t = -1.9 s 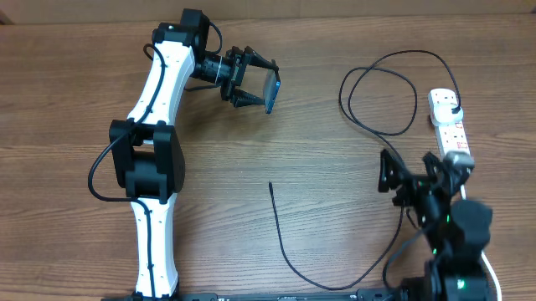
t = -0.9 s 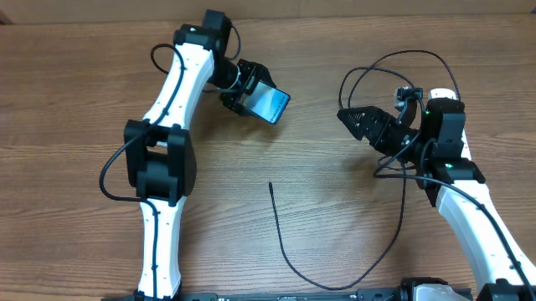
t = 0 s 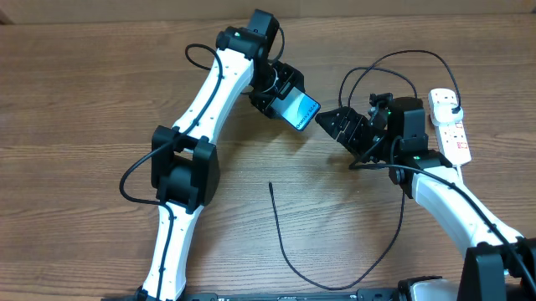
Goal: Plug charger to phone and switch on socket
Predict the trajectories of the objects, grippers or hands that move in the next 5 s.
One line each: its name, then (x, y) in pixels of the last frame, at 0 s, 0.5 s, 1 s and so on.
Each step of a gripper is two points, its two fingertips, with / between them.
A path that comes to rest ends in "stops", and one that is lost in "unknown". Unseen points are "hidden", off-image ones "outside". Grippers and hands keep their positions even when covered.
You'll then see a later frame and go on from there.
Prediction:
blue-screen smartphone: (294, 107) (308, 116) (321, 126) (324, 127) (324, 127) (326, 128) (326, 128) (327, 128) (329, 128) (335, 124) (337, 105)
robot's left gripper: (285, 115)/(302, 92) (300, 124)/(320, 102) (315, 133)/(334, 111) (318, 135)/(337, 112) (319, 135)/(337, 112) (321, 137)/(339, 114) (321, 137)/(339, 114) (321, 136)/(339, 113) (316, 142)/(342, 111) (312, 138)/(339, 107) (293, 109)/(320, 74)
robot's right gripper: (318, 119)/(339, 136) (321, 118)/(342, 135) (323, 117)/(345, 135) (330, 121)/(342, 131) (329, 126)/(338, 133) (324, 128)/(333, 134) (327, 129)/(332, 132) (330, 130)/(331, 131) (331, 130)/(331, 131) (335, 127)/(335, 127) (341, 111)/(341, 111)

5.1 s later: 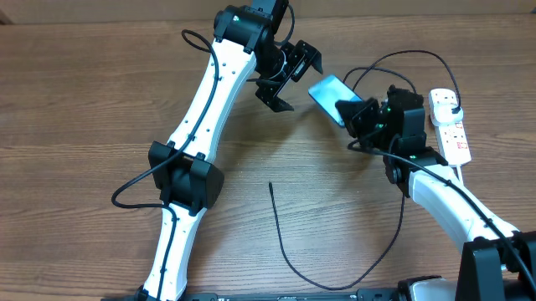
blue-screen smartphone: (337, 100) (330, 85) (327, 82) (323, 74) stops
robot's left gripper: (293, 107)/(320, 72) (292, 101)/(319, 66) (276, 81)/(301, 45) (296, 78)/(323, 43) (301, 80)/(326, 44) (305, 82)/(330, 44) (307, 82)/(333, 45) (310, 80)/(331, 50) (314, 72)/(324, 57) (316, 71)/(326, 59) (321, 69)/(327, 61)
robot's right gripper: (339, 104)/(339, 104) (333, 92)/(333, 92) (333, 85)/(333, 85) (324, 79)/(324, 79) stops

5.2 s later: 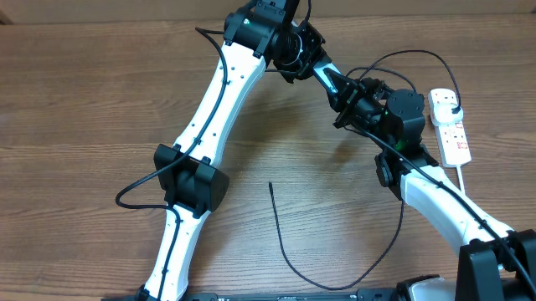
blue-screen smartphone: (323, 70) (324, 69) (325, 69) (324, 70) (324, 73) (318, 72) (275, 56) (249, 49) (242, 48) (236, 47) (231, 45)
robot's left gripper: (322, 67)/(327, 61) (323, 65)/(328, 60) (325, 64)/(329, 60) (323, 66)/(323, 65) (322, 67)/(323, 66) (313, 63)/(314, 62) (269, 44)/(270, 44) (259, 42)/(259, 41) (258, 40)/(258, 40) (248, 38)/(248, 38) (248, 38)/(248, 38)
robot's right gripper: (324, 75)/(323, 75) (324, 73)/(324, 74) (326, 72)/(325, 73) (324, 67)/(318, 79) (324, 66)/(317, 80) (330, 54)/(311, 90) (321, 63)/(313, 96) (306, 113)/(325, 134) (311, 151)/(339, 167) (285, 169)/(323, 169) (270, 182)/(308, 175)

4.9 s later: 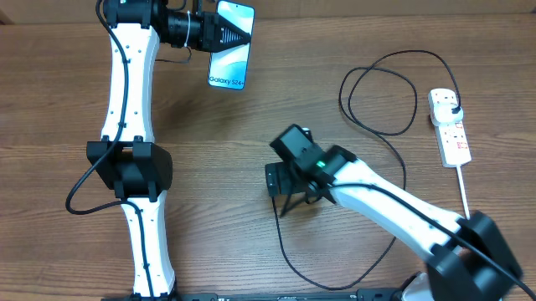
blue-screen smartphone: (231, 45) (231, 45) (231, 45) (231, 45) (231, 45) (231, 45) (231, 45) (231, 45) (232, 42) (222, 29) (208, 10)
black charger cable plug: (271, 188) hidden hidden hidden hidden hidden hidden (276, 159) (255, 139) (243, 117) (239, 95)
robot's left gripper: (248, 38)/(248, 38) (248, 38)/(248, 38) (248, 38)/(248, 38) (248, 38)/(248, 38) (248, 37)/(248, 37) (248, 37)/(248, 37) (248, 37)/(248, 37) (248, 38)/(248, 38) (248, 37)/(248, 37) (250, 10)/(251, 10) outside
robot's right gripper: (272, 181)/(311, 175) (265, 192)/(302, 183) (259, 199)/(295, 190) (263, 200)/(291, 193) (271, 197)/(280, 194) (274, 195)/(275, 194) (270, 196)/(270, 196) (276, 172)/(276, 172) (252, 142)/(252, 142) (241, 127)/(241, 127) (239, 104)/(239, 104)

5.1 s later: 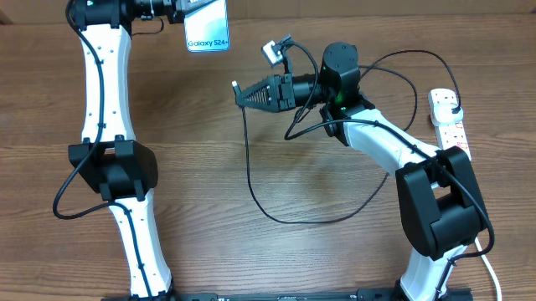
blue-screen smartphone: (205, 7) (214, 2) (225, 0) (239, 0) (246, 0) (250, 0) (258, 0) stops
black charger cable plug: (238, 91) (238, 69) (243, 57) (252, 52) (255, 50) (255, 51) (255, 51) (255, 51) (259, 48) stops
robot's right gripper: (239, 99)/(239, 99) (238, 73)/(238, 73) (243, 62)/(243, 62) (256, 56)/(256, 56) (255, 61)/(255, 61) (255, 61)/(255, 61) (255, 61)/(255, 61) (255, 61)/(255, 61) (259, 59)/(259, 59) stops

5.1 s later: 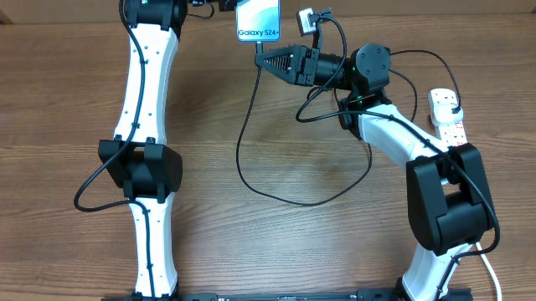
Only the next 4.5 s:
blue-screen smartphone: (258, 0) (258, 0) (256, 0) (253, 0) (251, 0) (233, 0) (224, 1) (240, 22) (262, 38) (264, 54)
black charger cable plug: (259, 48) (259, 48) (258, 47) (254, 48) (251, 50) (236, 47) (227, 49) (243, 70) (262, 85) (263, 97)
robot's left gripper: outside outside outside outside outside outside outside (254, 13)/(254, 12) (280, 32)/(281, 31) (273, 45)/(274, 45)
robot's right gripper: (259, 58)/(259, 58) (259, 57)/(259, 57) (258, 56)/(258, 56) (258, 54)/(258, 54) (269, 32)/(268, 38) (276, 45)/(280, 60) (287, 86)/(306, 103) (313, 98)/(343, 114) (331, 113)/(364, 127) (330, 112)/(364, 122)

